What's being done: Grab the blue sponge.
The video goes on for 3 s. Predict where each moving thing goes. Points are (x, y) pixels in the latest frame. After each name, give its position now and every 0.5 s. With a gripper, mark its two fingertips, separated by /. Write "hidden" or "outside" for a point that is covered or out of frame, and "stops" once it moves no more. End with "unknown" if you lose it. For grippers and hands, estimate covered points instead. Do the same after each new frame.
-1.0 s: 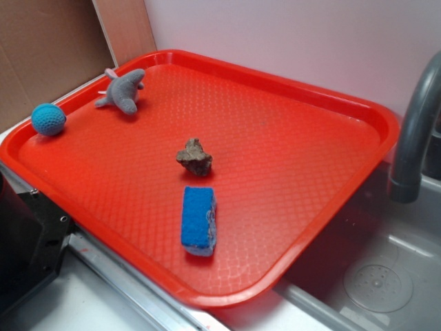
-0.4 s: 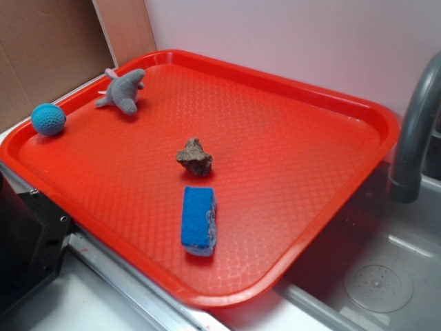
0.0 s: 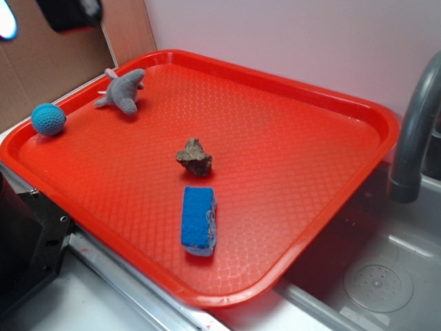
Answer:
blue sponge: (199, 221) (199, 221) (199, 221) (199, 221) (205, 220) (164, 153) (115, 61)
robot's right gripper: (19, 40)/(86, 28) (81, 114)/(152, 93) (150, 181)/(217, 168) (177, 226)/(242, 220) (195, 231)/(241, 227) (165, 169)/(206, 167) (126, 68)/(159, 67)

